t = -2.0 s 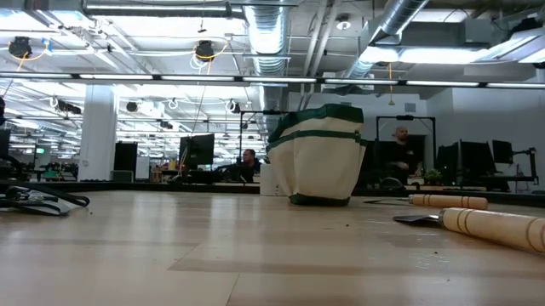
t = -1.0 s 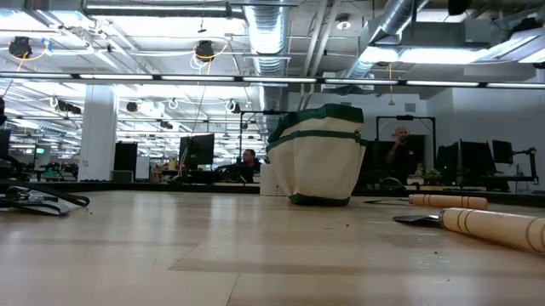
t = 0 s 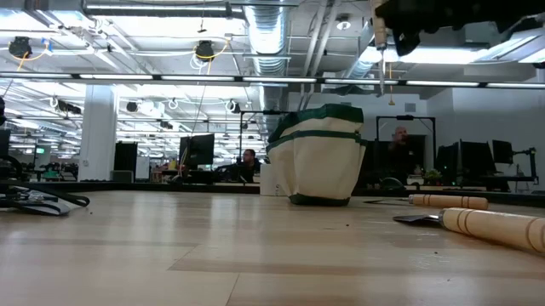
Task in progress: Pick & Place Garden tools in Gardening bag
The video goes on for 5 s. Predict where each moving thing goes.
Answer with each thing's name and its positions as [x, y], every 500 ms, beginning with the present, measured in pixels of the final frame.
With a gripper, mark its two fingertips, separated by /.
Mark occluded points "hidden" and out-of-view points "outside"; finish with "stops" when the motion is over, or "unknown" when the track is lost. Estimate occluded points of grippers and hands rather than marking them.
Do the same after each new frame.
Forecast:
small trowel with wooden handle: [381, 44] [368, 42] [363, 46] [358, 51] [356, 56] [354, 61] [343, 79] [346, 99] [347, 107] [340, 95] [333, 82]
cream canvas gardening bag with green trim: [317, 155] [317, 155] [317, 155] [317, 155] [317, 155] [317, 155] [317, 155] [317, 155] [315, 154] [308, 153] [301, 152]
robot's right gripper: [374, 14]/[371, 20] [364, 13]/[361, 18] [354, 22]/[351, 27] [356, 25]/[354, 30] [358, 22]/[355, 27] [354, 31]/[351, 35] [340, 57]/[338, 60] [342, 76]/[340, 79] [338, 83]/[336, 87] [328, 71]/[325, 75] [330, 57]/[328, 60]

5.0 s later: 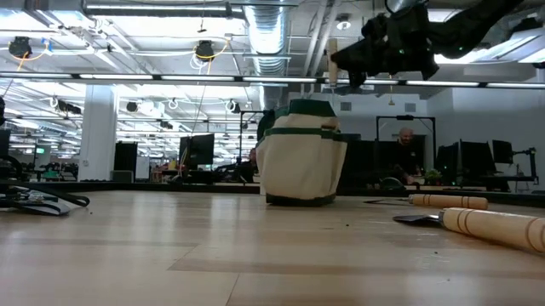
small trowel with wooden handle: [333, 82] [337, 90] [335, 74] [345, 48] [355, 22] [361, 7] hidden hidden hidden hidden hidden
robot's right gripper: [330, 57]/[328, 60] [332, 67]/[330, 70] [330, 47]/[327, 51] [327, 40]/[324, 44] [338, 8]/[335, 12] outside outside outside outside outside outside

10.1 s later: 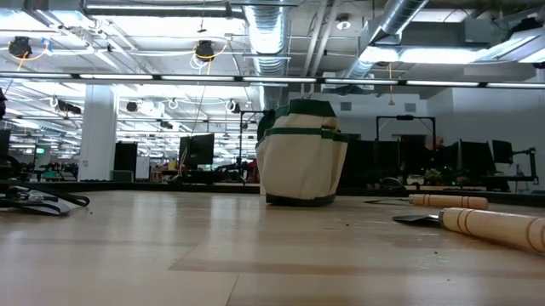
small trowel with wooden handle: hidden hidden hidden hidden hidden hidden hidden hidden [302, 5] [300, 9] [298, 15]
robot's left gripper: outside outside outside outside outside outside outside outside [256, 3]/[256, 2] outside [247, 5]/[247, 5]
robot's right gripper: outside outside outside outside outside outside outside outside outside outside outside/[264, 16]

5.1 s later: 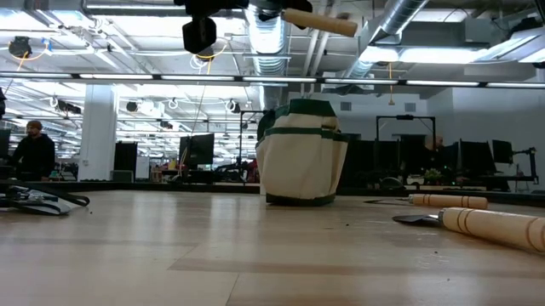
small trowel with wooden handle: [298, 17] [299, 16] [300, 16] [300, 17] [306, 10] [330, 4] [343, 36] [343, 75] [337, 91] [340, 89] [342, 88]
robot's left gripper: [247, 5]/[247, 5] [247, 5]/[247, 5] [249, 2]/[249, 2] [251, 1]/[251, 0] outside outside outside [257, 38]/[257, 38] [262, 37]/[262, 37] stops
robot's right gripper: outside/[264, 15] outside/[264, 10] [266, 1]/[265, 7] [268, 4]/[268, 4] [271, 2]/[271, 2] outside [343, 7]/[343, 7] [346, 56]/[346, 56] [340, 72]/[340, 72] [343, 50]/[343, 50] [353, 67]/[353, 67]

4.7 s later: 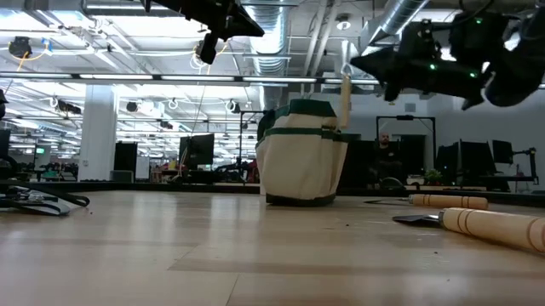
small trowel with wooden handle: [345, 84] [341, 91] [338, 92] [329, 92] [325, 92] [319, 93] [305, 99] [299, 112] [297, 123] [298, 126] [299, 129]
cream canvas gardening bag with green trim: [301, 152] [301, 152] [301, 152] [299, 152] [298, 152] [295, 152] [285, 153] [284, 153] [278, 152] stops
robot's left gripper: [263, 35]/[263, 35] [261, 42]/[262, 42] [229, 119]/[229, 118] [229, 119]/[229, 119] [248, 135]/[248, 135] stops
robot's right gripper: [350, 61]/[350, 61] [345, 68]/[345, 68] [342, 72]/[342, 72] [330, 71]/[330, 71] [326, 67]/[326, 67] [321, 73]/[321, 73] [308, 78]/[308, 78] [302, 90]/[302, 90] [298, 107]/[298, 107] [296, 120]/[296, 120] [297, 123]/[298, 126]

